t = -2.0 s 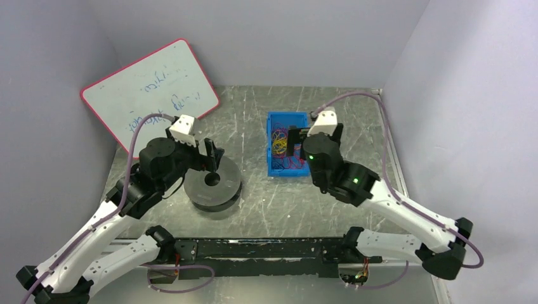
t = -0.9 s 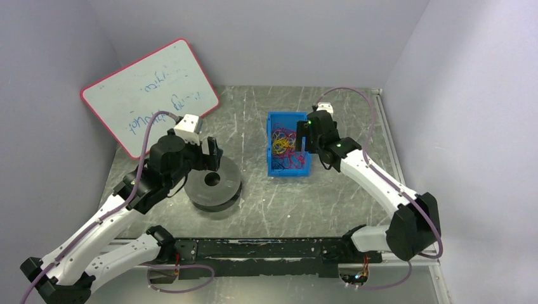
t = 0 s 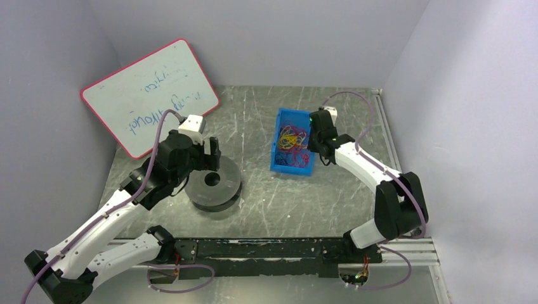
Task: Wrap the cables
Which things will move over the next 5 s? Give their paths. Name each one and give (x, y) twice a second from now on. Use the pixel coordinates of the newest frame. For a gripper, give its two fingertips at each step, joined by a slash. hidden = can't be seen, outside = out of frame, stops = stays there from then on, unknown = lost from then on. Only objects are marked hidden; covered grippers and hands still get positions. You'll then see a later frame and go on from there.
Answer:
thin red cable: (294, 136) (301, 140) (303, 140) (303, 140) (303, 140) (303, 140) (303, 140) (303, 139) (305, 134) (317, 119) (346, 125)
robot's right gripper: (313, 144)/(314, 145) (318, 150)/(328, 152) (317, 125)/(331, 128) (300, 129)/(313, 129) (292, 131)/(302, 130) (291, 131)/(299, 130) (291, 134)/(298, 132) (298, 129)/(298, 129) (313, 104)/(313, 104) (336, 64)/(336, 64) (383, 17)/(383, 17)

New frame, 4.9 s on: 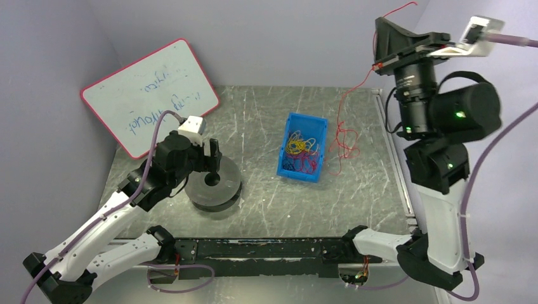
thin red cable: (348, 123) (335, 140) (296, 182) (280, 195) (275, 200) (274, 200) (267, 193) (238, 179) (231, 176) stops
robot's left gripper: (195, 149)/(220, 154) (210, 145)/(232, 154) (228, 143)/(241, 162) (248, 146)/(255, 163) (258, 155)/(260, 165) (259, 163)/(259, 164) (253, 152)/(253, 152) (226, 123)/(226, 124) (223, 116)/(223, 117) (220, 114)/(221, 115) (219, 114)/(220, 114)
robot's right gripper: (379, 18)/(379, 18) (351, 76)/(351, 76) (300, 147)/(300, 147) (275, 168)/(275, 168) (258, 175)/(258, 175) (255, 174)/(255, 174) (256, 177)/(258, 160) (263, 185)/(272, 167) (256, 188)/(264, 176) (242, 193)/(247, 183) (232, 196)/(235, 187)

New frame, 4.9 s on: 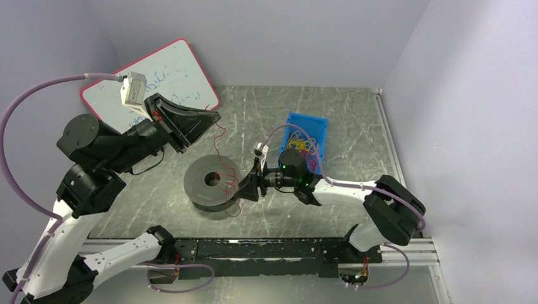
thin red cable: (228, 175) (230, 173) (234, 171) (233, 172) (229, 173) (217, 170) (215, 168) (215, 169) (205, 176) (194, 188) (173, 202)
robot's left gripper: (219, 114)/(220, 114) (218, 113)/(218, 113) (163, 101)/(164, 101) (117, 122)/(118, 122) (58, 142)/(59, 142) (36, 148)/(37, 147) (13, 157)/(14, 156) outside outside outside (25, 144)/(26, 144)
robot's right gripper: (234, 195)/(237, 186) (230, 191)/(230, 191) (248, 183)/(248, 183) (270, 181)/(270, 181) (280, 185)/(280, 185) (298, 175)/(298, 175) (334, 161)/(334, 161) (353, 171)/(353, 171) (351, 171)/(355, 174) (331, 158)/(347, 168) (302, 164)/(317, 165)

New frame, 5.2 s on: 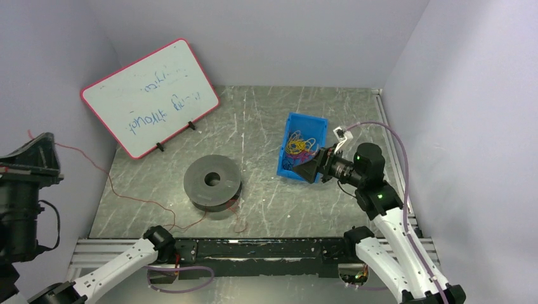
thin red cable: (161, 207) (197, 200) (222, 209) (232, 211) (235, 211) (236, 212) (237, 213) (239, 214) (240, 210) (243, 206) (261, 201)
robot's left gripper: (49, 132)/(50, 132) (146, 123)/(146, 123) (202, 146)/(203, 146) (219, 154)/(220, 154) (223, 154)/(223, 154) (221, 154)/(221, 154) (219, 158)/(219, 159) (215, 163)/(215, 163) (207, 151)/(213, 160) (187, 151)/(202, 155) (203, 158)/(223, 160)
robot's right gripper: (292, 168)/(305, 164) (268, 170)/(274, 156) (232, 183)/(229, 160) (223, 187)/(216, 161) (221, 192)/(216, 176) (224, 188)/(222, 181) (235, 183)/(235, 183) (244, 170)/(244, 170) (244, 162)/(244, 162) (260, 150)/(260, 150) (304, 135)/(304, 135)

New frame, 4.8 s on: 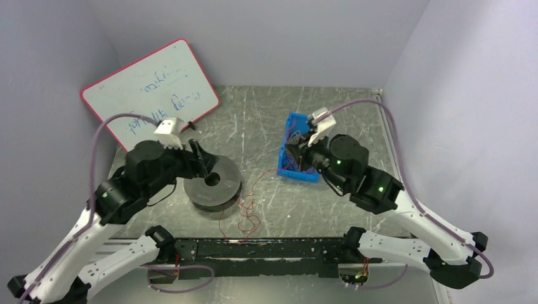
thin red cable: (250, 204) (283, 194) (288, 196) (282, 200) (282, 200) (282, 200) (280, 200) (277, 199) (274, 199) (272, 200) (270, 201)
dark grey spool: (213, 182) (213, 182) (213, 182) (213, 182) (214, 182) (211, 178) (218, 174) (226, 179) (227, 184) (229, 185) (235, 185)
robot's left gripper: (197, 155)/(217, 157) (209, 163)/(229, 165) (224, 171)/(244, 178) (224, 176)/(240, 184) (225, 180)/(236, 186) (222, 174)/(223, 175) (217, 162)/(218, 163) (221, 164)/(221, 164) (218, 172)/(218, 172) (222, 172)/(223, 172) (227, 172)/(228, 172)
robot's right gripper: (287, 143)/(287, 143) (348, 112)/(348, 112) (336, 122)/(336, 122) (330, 133)/(330, 133) (327, 135)/(327, 135) (327, 135)/(327, 135) (323, 134)/(323, 134) (303, 140)/(303, 140) (280, 160)/(280, 160) (265, 173)/(265, 173) (255, 174)/(255, 174)

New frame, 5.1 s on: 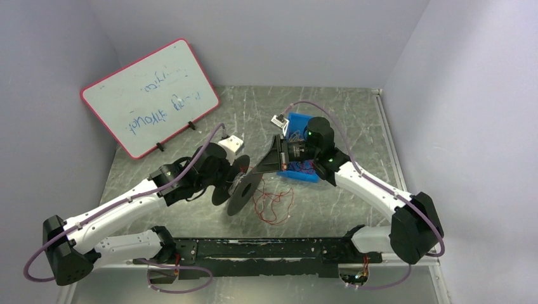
dark grey spool: (237, 185) (236, 185) (236, 186) (235, 186) (235, 188) (234, 189) (234, 190) (231, 190) (229, 186) (223, 180) (222, 179)
robot's left gripper: (227, 171)/(228, 172) (226, 172)/(227, 172) (224, 170)/(227, 172) (220, 167)/(227, 171) (227, 168)/(236, 174) (228, 170)/(234, 174) (229, 172)/(230, 172) (225, 172)/(226, 172) (220, 167)/(221, 167) (213, 162)/(214, 163) (212, 162)/(213, 162)
robot's right gripper: (252, 172)/(252, 172) (244, 173)/(244, 173) (241, 172)/(241, 172) (243, 166)/(243, 166) (243, 167)/(243, 167) (244, 168)/(244, 168) (244, 168)/(244, 168) (252, 164)/(253, 166) (268, 162)/(270, 163) (262, 193)/(267, 187) (258, 200)/(262, 189)

